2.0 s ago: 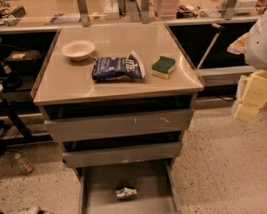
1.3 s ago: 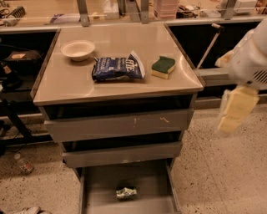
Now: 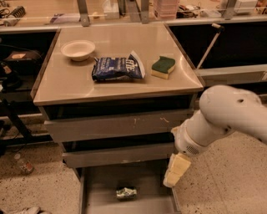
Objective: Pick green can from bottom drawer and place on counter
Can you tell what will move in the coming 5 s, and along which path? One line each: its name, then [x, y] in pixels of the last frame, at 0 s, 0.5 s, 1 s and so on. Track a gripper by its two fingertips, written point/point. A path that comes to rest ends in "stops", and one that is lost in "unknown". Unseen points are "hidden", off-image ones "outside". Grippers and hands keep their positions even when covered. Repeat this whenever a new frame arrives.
robot gripper: [167, 185]/[172, 131] [162, 203]/[168, 156] [160, 208]/[166, 164] [157, 208]/[163, 166] [150, 206]/[156, 168] [145, 206]/[151, 170] [143, 208]/[147, 173] [135, 210]/[138, 174] [130, 209]/[133, 175] [127, 208]/[132, 176] [126, 208]/[132, 176]

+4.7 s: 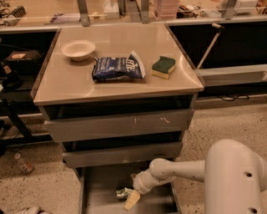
robot gripper: [126, 208]/[131, 176] [126, 208]/[132, 176] [126, 207]/[132, 177] [126, 206]/[131, 178] [124, 204]/[128, 182] [122, 202]/[125, 185] [122, 201]/[123, 187] [122, 201]/[123, 189] [122, 201]/[123, 190] [124, 199]/[125, 188] [127, 196]/[129, 186]

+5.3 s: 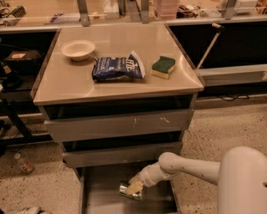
green can: [131, 191] [132, 189] [132, 188] [131, 186] [127, 185] [123, 183] [123, 179] [117, 167] [111, 154] [107, 145] [100, 132]
robot gripper: [128, 192]/[129, 182] [129, 190]/[131, 180] [128, 188]/[130, 178] [126, 187]/[129, 177] [121, 185]/[124, 175] [116, 182]/[120, 173] [116, 179]/[119, 169] [109, 166]/[113, 156] [102, 153]/[106, 143] [98, 145]/[102, 135] [90, 132]/[94, 121]

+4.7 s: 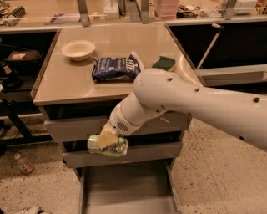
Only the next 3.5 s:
green can: [108, 145] [96, 125] [81, 102] [79, 99] [76, 93] [71, 85] [67, 77] [65, 79]
robot gripper: [98, 145]/[102, 135] [86, 125]/[90, 115] [69, 100]/[74, 91] [67, 97]/[72, 88] [63, 84]/[66, 76] [58, 65]/[59, 59] [53, 47]/[52, 42] [53, 45]/[51, 40]

